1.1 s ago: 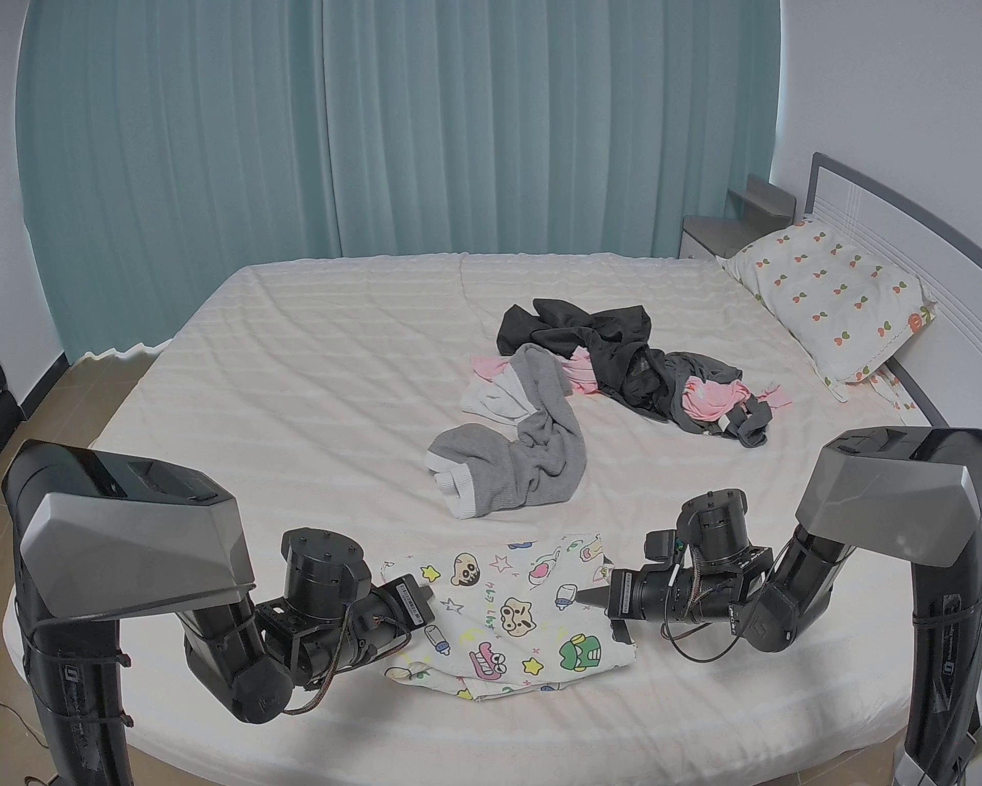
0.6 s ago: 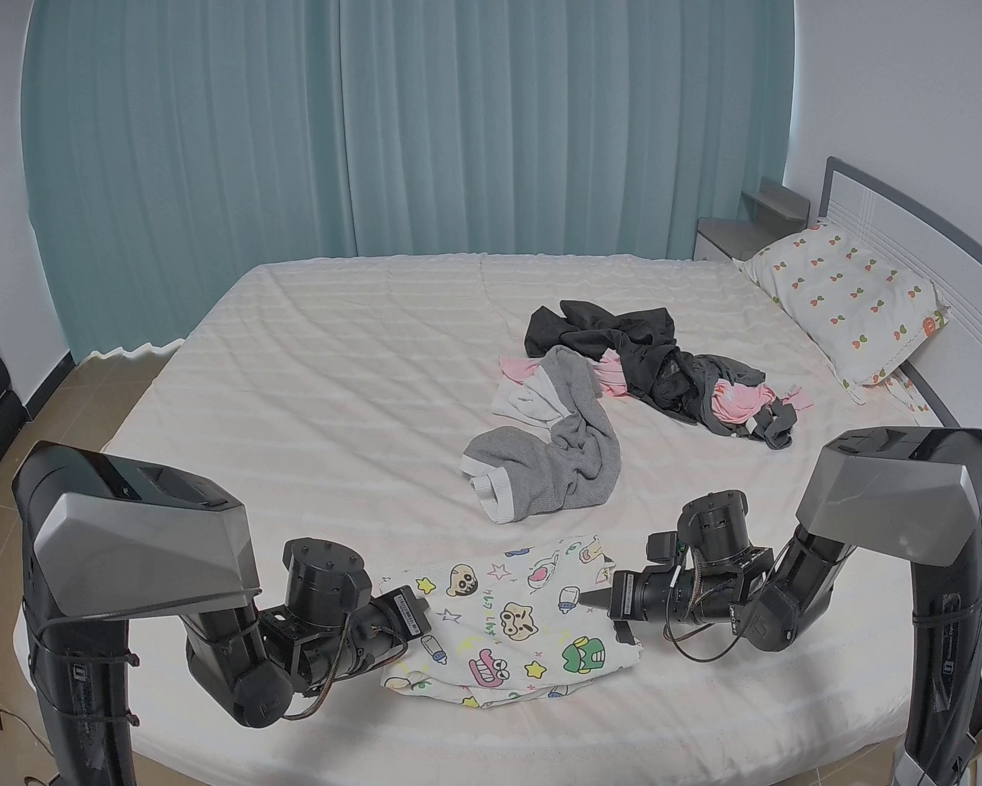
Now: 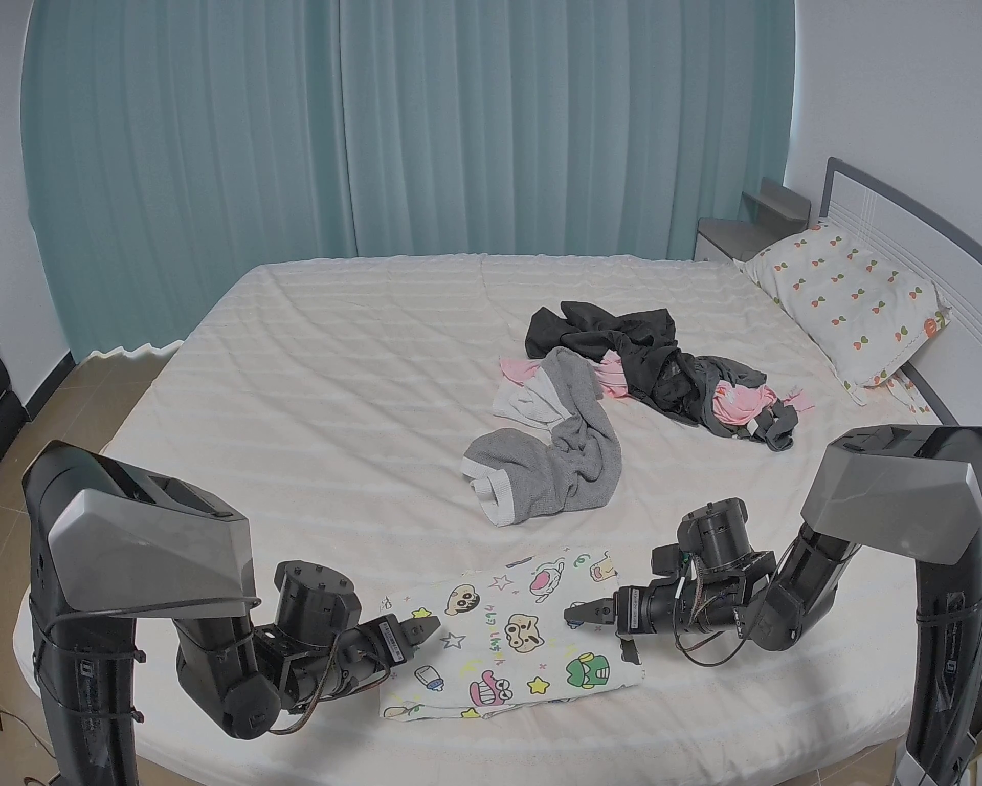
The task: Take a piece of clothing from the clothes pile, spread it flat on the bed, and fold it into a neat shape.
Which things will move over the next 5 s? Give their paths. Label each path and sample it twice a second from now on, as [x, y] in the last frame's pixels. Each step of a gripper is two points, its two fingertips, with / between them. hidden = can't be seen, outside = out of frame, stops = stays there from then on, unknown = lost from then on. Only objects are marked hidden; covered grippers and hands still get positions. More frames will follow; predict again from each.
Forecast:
robot's left gripper: [369, 648]/[432, 626] [343, 682]/[412, 679] [311, 644]/[379, 633] [198, 554]/[268, 530] [66, 588]/[134, 584] outside/[37, 611] outside/[15, 643] outside/[39, 643] [26, 640]/[96, 675] [50, 649]/[121, 697] [37, 649]/[103, 679]
robot's right gripper: [570, 614]/[622, 614] [611, 646]/[667, 625] [626, 590]/[685, 575] [718, 512]/[782, 503] [844, 520]/[905, 515] [964, 562]/outside outside [940, 634]/outside [906, 670]/[960, 624] [891, 690]/[943, 640] [920, 657]/[975, 626]

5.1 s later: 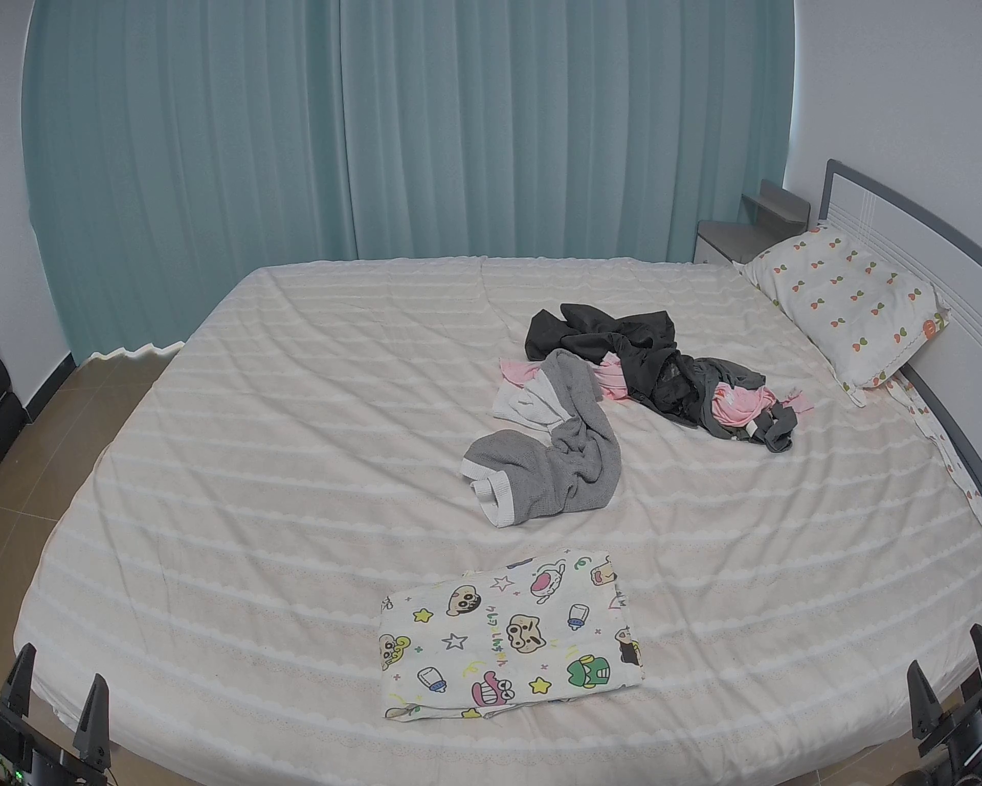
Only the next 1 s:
robot's left gripper: [36, 648]/[101, 678] [66, 659]/[134, 710] [49, 655]/[120, 695]

